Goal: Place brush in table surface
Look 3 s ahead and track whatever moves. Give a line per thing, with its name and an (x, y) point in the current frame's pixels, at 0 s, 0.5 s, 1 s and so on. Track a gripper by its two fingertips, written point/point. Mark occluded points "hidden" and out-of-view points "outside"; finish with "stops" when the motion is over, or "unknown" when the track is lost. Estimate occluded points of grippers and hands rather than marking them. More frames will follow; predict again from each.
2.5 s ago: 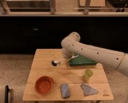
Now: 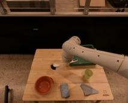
white brush with black bristles: (64, 64) (64, 64) (65, 67) (66, 70) (67, 74) (68, 75) (67, 76)
robot's right gripper: (63, 64)/(62, 63) (63, 63)/(62, 62) (64, 66)/(64, 65) (65, 70)/(65, 70) (67, 73)/(66, 73) (67, 76)/(65, 72) (69, 79)/(63, 69)

